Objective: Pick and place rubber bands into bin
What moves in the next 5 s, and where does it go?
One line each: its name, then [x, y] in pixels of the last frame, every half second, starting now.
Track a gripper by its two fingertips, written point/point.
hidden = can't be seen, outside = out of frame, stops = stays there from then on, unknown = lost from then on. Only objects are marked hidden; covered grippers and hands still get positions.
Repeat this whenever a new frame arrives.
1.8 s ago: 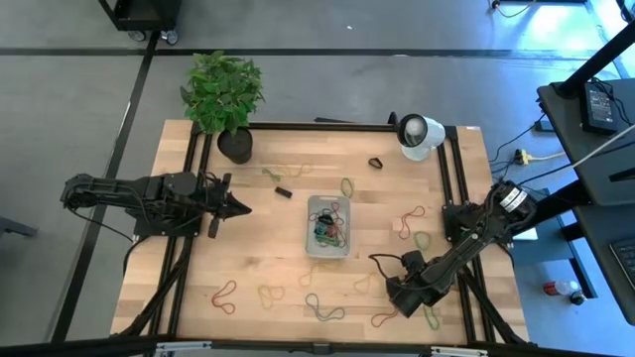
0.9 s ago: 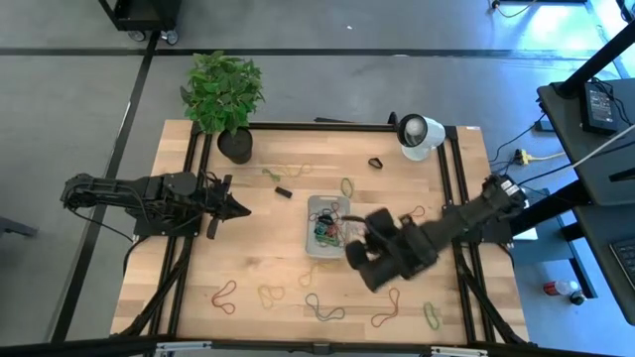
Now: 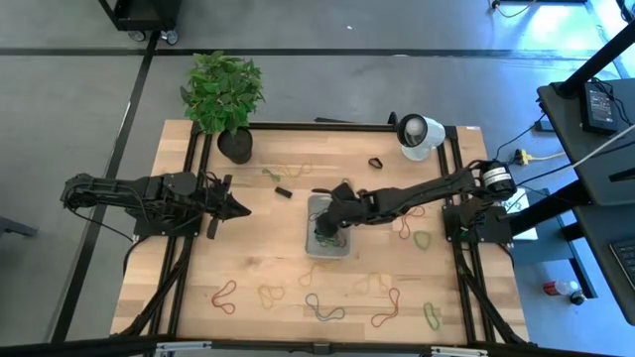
robot's left gripper: [252, 213]/[252, 214] [252, 211]/[252, 211] [257, 218]/[257, 218] [262, 241]/[262, 242] [274, 272]/[273, 275] [261, 285]/[263, 292] [261, 283]/[263, 288] [262, 284]/[262, 284] [284, 274]/[284, 274] [321, 225]/[321, 226] [325, 226]/[325, 226]
robot's right gripper: [330, 210]/[330, 210] [326, 212]/[332, 209] [349, 213]/[351, 210] [383, 233]/[384, 232] [398, 245]/[399, 245] stops

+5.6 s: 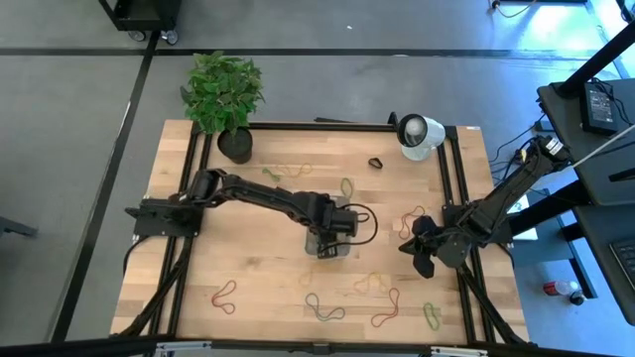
robot's left gripper: [329, 226]/[330, 233] [310, 212]/[311, 221] [276, 208]/[276, 208] [257, 196]/[257, 196] [255, 190]/[255, 190] [255, 192]/[255, 192] [256, 192]/[256, 192] [259, 196]/[259, 196] [264, 200]/[264, 200] stops
robot's right gripper: [399, 251]/[399, 250] [398, 249]/[398, 248] [373, 207]/[377, 201] [354, 160]/[364, 156] [364, 165]/[371, 163] [370, 166]/[376, 164] [370, 175]/[371, 175] [357, 174]/[357, 174] [327, 213]/[327, 213] [326, 221]/[328, 218] [333, 217]/[335, 210]

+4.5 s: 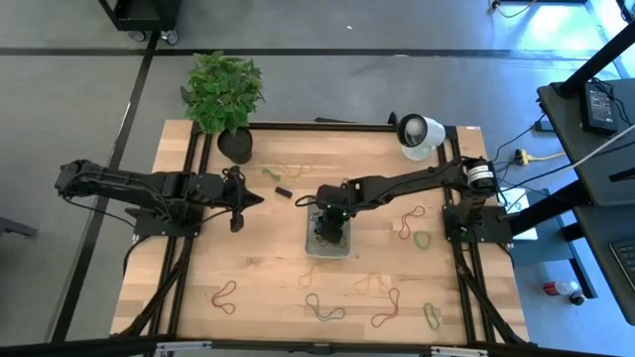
robot's left gripper: [264, 200]/[264, 200] [264, 199]/[264, 199] [274, 197]/[274, 197] [295, 166]/[298, 173] [300, 171]/[303, 178] [296, 175]/[299, 181] [294, 183]/[294, 183] [310, 180]/[310, 180] [332, 206]/[332, 206] [331, 228]/[331, 228] [328, 228]/[331, 235]
robot's right gripper: [326, 221]/[328, 218] [333, 217]/[335, 210] [371, 204]/[372, 203] [388, 208]/[388, 207] stops

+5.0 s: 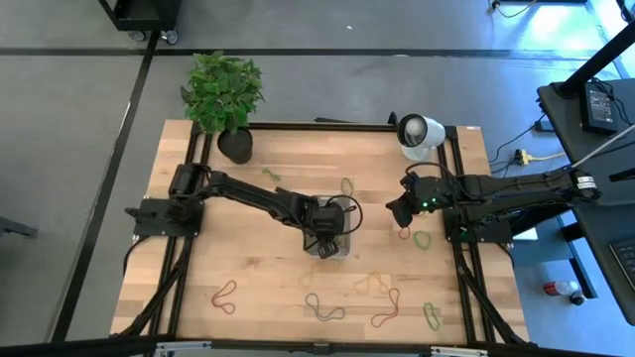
green rubber band: [423, 240] [423, 240] [423, 240] [423, 240] [423, 240] hidden hidden hidden hidden [328, 219] [328, 219]
robot's left gripper: [328, 228]/[331, 235] [308, 211]/[310, 217] [280, 212]/[280, 212] [271, 210]/[271, 210] [271, 210]/[271, 210] [271, 210]/[271, 210] [271, 199]/[271, 199] [272, 199]/[272, 199] [271, 198]/[271, 198] [272, 194]/[272, 197] [279, 195]/[279, 207]
robot's right gripper: [386, 207]/[386, 206] [386, 207]/[386, 207] [410, 221]/[410, 221] [416, 239]/[419, 238] [413, 246]/[420, 244] [407, 246]/[407, 245] [364, 209]/[364, 209] [328, 214]/[328, 214] [325, 219]/[332, 213] [333, 212]/[342, 204] [370, 216]/[376, 213]

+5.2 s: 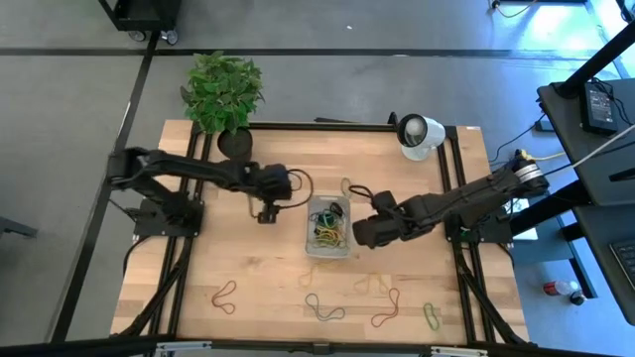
robot's left gripper: [285, 193]/[284, 207] [290, 187]/[287, 200] [290, 200]/[290, 200] [307, 213]/[307, 213] [326, 231]/[326, 231] [330, 246]/[331, 250] [328, 238]/[330, 248] [302, 222]/[302, 223] [271, 219]/[271, 219] [257, 199]/[257, 200] [253, 196]/[253, 197]
robot's right gripper: [370, 224]/[375, 222] [366, 228]/[370, 227] [378, 229]/[378, 229] [386, 237]/[386, 237] [384, 239]/[384, 238] [382, 239]/[383, 239] [382, 239]/[383, 239] [381, 239]/[381, 238] [353, 192]/[357, 188] [345, 182]/[351, 179] [346, 185]/[352, 183]

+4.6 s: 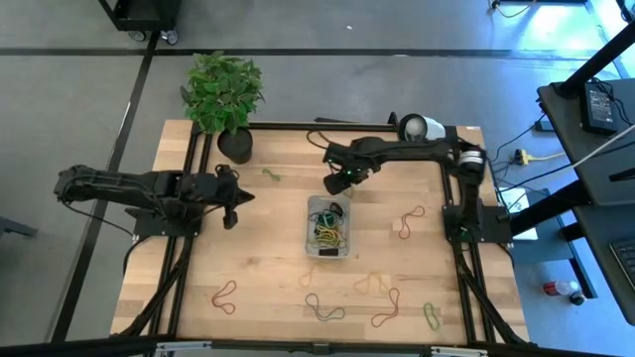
green rubber band: [347, 187] [347, 187] [347, 187] hidden hidden hidden hidden hidden hidden [339, 223] [339, 223]
robot's left gripper: [255, 198]/[255, 198] [253, 196]/[253, 196] [253, 197]/[253, 197] [255, 195]/[255, 196] [255, 195]/[255, 195] [255, 195]/[255, 197] [259, 194]/[259, 195] [264, 203]/[264, 203] [258, 229]/[258, 230] [229, 268]/[230, 270] [226, 278]/[231, 284]
robot's right gripper: [344, 185]/[350, 182] [347, 186]/[352, 183] [348, 173]/[349, 173] [332, 191]/[332, 191] [336, 216]/[337, 215] [337, 214]/[344, 210] [342, 217]/[346, 213] [364, 224]/[364, 224] [401, 235]/[401, 235] stops

